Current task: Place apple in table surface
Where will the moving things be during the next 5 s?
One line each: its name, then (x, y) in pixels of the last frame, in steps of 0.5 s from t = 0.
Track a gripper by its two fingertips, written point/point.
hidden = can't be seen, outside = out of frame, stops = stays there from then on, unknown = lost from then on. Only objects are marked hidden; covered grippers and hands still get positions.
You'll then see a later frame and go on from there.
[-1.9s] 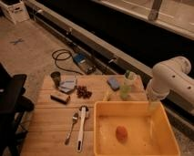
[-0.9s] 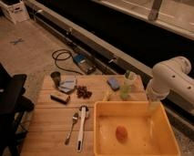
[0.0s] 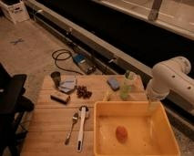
red apple: (122, 133) (122, 133) (122, 133) (122, 133) (122, 133) (122, 133) (122, 133) (122, 133) (122, 133) (127, 124) (133, 103)
robot's right gripper: (150, 113)/(145, 95) (145, 115)/(139, 96) (139, 126)/(131, 107) (135, 133)/(127, 114) (135, 132)/(126, 114) (131, 135)/(123, 118) (128, 139)/(120, 124) (125, 144)/(117, 130) (123, 140)/(119, 134) (127, 129)/(126, 128) (134, 109)/(134, 108)

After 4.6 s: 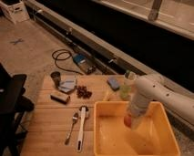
red apple: (129, 121) (134, 98) (125, 94) (116, 90) (108, 88) (101, 88) (95, 90) (91, 93) (90, 95) (89, 97) (89, 98)
robot's right gripper: (129, 126)/(128, 125) (133, 104)/(133, 103) (119, 94)/(118, 93) (112, 93)/(112, 92) (112, 93)/(111, 92) (102, 92)/(101, 91) (95, 95)/(94, 94) (92, 97)/(91, 96) (91, 100)/(90, 99) (90, 102)/(89, 101) (92, 107)/(85, 98)

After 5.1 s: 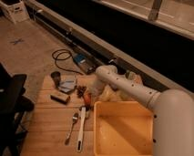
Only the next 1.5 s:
red apple: (89, 98) (89, 98) (90, 103) (90, 103)
robot's right gripper: (92, 108)/(84, 97) (94, 109)/(84, 94) (97, 106)/(86, 92) (105, 99)/(94, 84)

